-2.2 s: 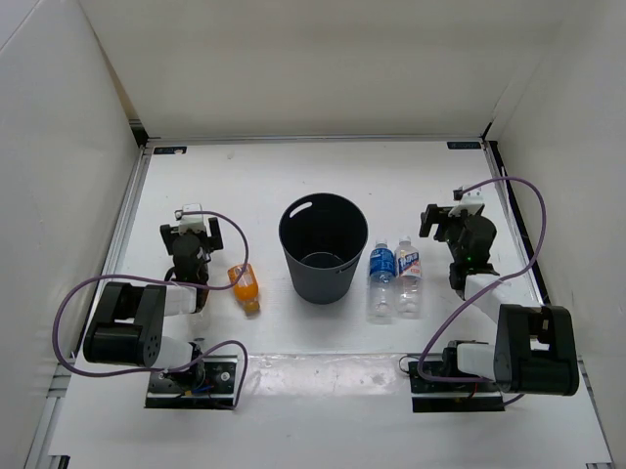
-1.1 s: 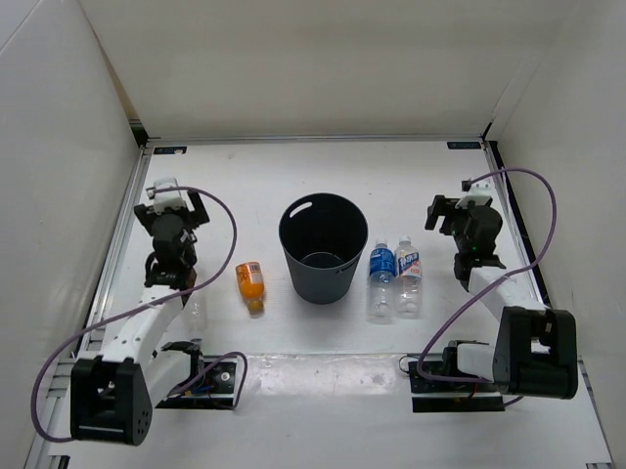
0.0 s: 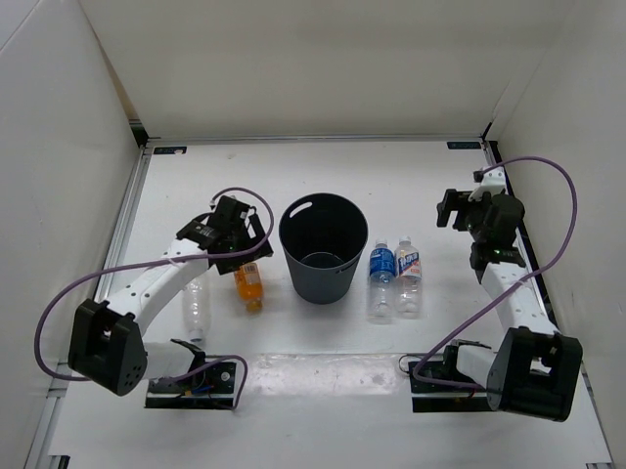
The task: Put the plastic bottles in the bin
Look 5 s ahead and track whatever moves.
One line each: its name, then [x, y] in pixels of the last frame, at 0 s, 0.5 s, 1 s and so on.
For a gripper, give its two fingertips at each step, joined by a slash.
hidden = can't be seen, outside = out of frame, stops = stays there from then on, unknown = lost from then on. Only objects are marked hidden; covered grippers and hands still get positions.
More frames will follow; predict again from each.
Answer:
orange juice bottle: [248, 286] [253, 287] [257, 293] [261, 298] [262, 300] [261, 301] [261, 304] [261, 303] [261, 297] stops
robot's left gripper: [239, 266]/[269, 254] [241, 276]/[270, 264] [243, 286]/[271, 273] [242, 285]/[271, 273] [236, 260]/[267, 258] [258, 274]/[286, 284] [260, 279]/[288, 289] [248, 271]/[279, 274] [219, 270]/[241, 244] [244, 305]/[252, 273] [258, 308]/[265, 276]

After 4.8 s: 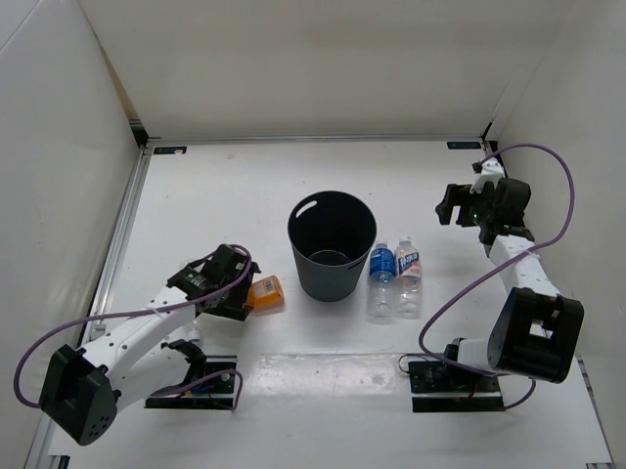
orange juice bottle: [260, 294] [265, 297] [255, 262] [259, 169] [310, 195] [322, 208] [319, 246] [333, 257] stops
robot's left gripper: [251, 306]/[258, 274] [266, 312]/[270, 280] [260, 279]/[260, 254] [239, 160]/[259, 138] [300, 175]/[329, 181] [310, 183]/[338, 195] [306, 181]/[341, 197] [251, 162]/[292, 166] [165, 231]/[200, 214] [174, 279]/[206, 263] [178, 296]/[209, 281]
robot's right gripper: [438, 207]/[467, 206] [442, 206]/[471, 205] [443, 206]/[472, 205] [439, 207]/[467, 203] [428, 220]/[452, 210] [419, 226]/[441, 213] stops

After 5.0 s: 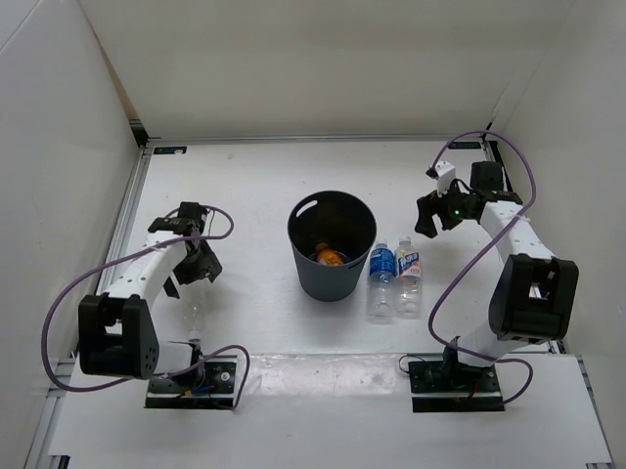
clear unlabelled bottle: [195, 301] [202, 297] [206, 268] [218, 204] [267, 145] [320, 172] [321, 219] [337, 249] [342, 249] stops
robot's left gripper: [178, 296]/[209, 281] [187, 299]/[214, 286] [196, 272]/[216, 260] [186, 197]/[207, 183] [250, 137]/[276, 135] [314, 153]/[340, 161] [316, 158]/[348, 172] [277, 156]/[316, 167] [167, 232]/[203, 218] [171, 262]/[203, 243] [176, 264]/[207, 246]
robot's right gripper: [416, 229]/[437, 215] [418, 228]/[439, 215] [418, 229]/[439, 216] [417, 229]/[438, 216] [417, 230]/[438, 217] [417, 230]/[437, 217] [415, 230]/[436, 217] [414, 231]/[435, 217] [422, 226]/[444, 215] [407, 259]/[431, 256] [404, 267]/[429, 267]

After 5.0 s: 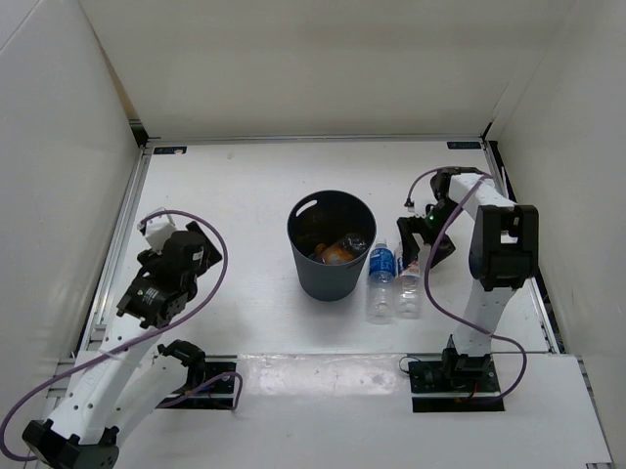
clear bottle with white, blue and orange label: [408, 278] [426, 275] [435, 254] [450, 154] [410, 129] [377, 140] [344, 172] [328, 211] [323, 218] stops
robot's left gripper: [176, 264]/[207, 245] [175, 269]/[205, 249] [177, 269]/[207, 249] [182, 267]/[212, 248] [183, 268]/[213, 248] [183, 270]/[214, 251] [175, 276]/[207, 260] [179, 275]/[212, 260] [181, 274]/[213, 258] [182, 280]/[213, 262] [174, 286]/[206, 269]
robot's right gripper: [405, 267]/[429, 267] [408, 271]/[433, 269] [418, 262]/[439, 260] [437, 162]/[461, 158] [405, 124]/[408, 119] [374, 138]/[369, 129] [337, 177]/[336, 161] [347, 165]/[348, 145] [398, 108]/[414, 104] [394, 211]/[414, 210] [386, 249]/[407, 248]

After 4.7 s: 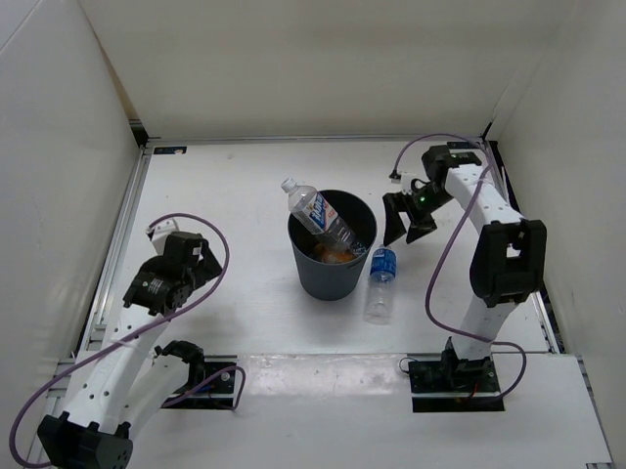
clear bottle with blue label: [380, 281] [380, 281] [379, 281] [378, 283] [375, 288] [370, 286] [384, 289] [385, 290] [378, 290] [380, 284] [426, 174]
robot's left gripper: [180, 282]/[211, 266] [169, 289]/[202, 272] [173, 292]/[205, 276] [176, 292]/[209, 278] [177, 294]/[211, 280] [186, 286]/[220, 275] [189, 282]/[221, 270] [191, 286]/[224, 275] [194, 286]/[226, 276] [198, 285]/[231, 277] [203, 281]/[235, 273]
robot's right gripper: [385, 244]/[406, 241] [389, 258]/[411, 259] [385, 267]/[408, 268] [373, 280]/[398, 282] [374, 293]/[388, 296] [392, 270]/[419, 273] [400, 253]/[425, 268] [383, 261]/[408, 276] [365, 276]/[392, 288] [369, 278]/[383, 284] [430, 167]/[447, 171]

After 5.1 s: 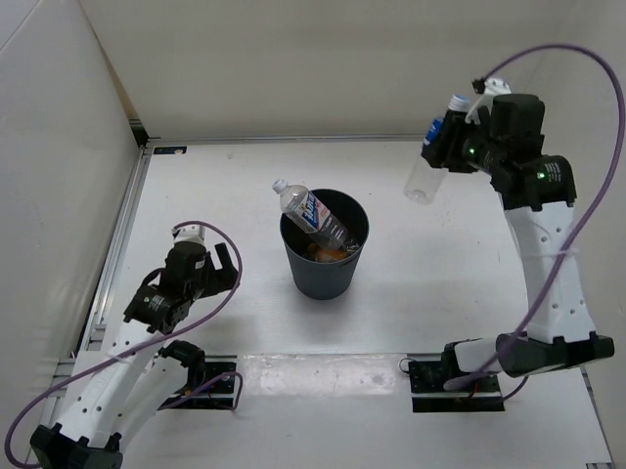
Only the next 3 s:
clear bottle with white, blue and orange label: [315, 217] [312, 217] [309, 223] [310, 233] [311, 237] stops
clear bottle with blue label: [436, 149] [360, 193] [329, 209] stops
robot's right gripper: [423, 152]/[442, 153] [336, 180]/[351, 170] [317, 226]/[331, 215] [312, 193]/[342, 171] [387, 150]/[424, 139] [471, 227]/[507, 240] [462, 244]/[495, 260]

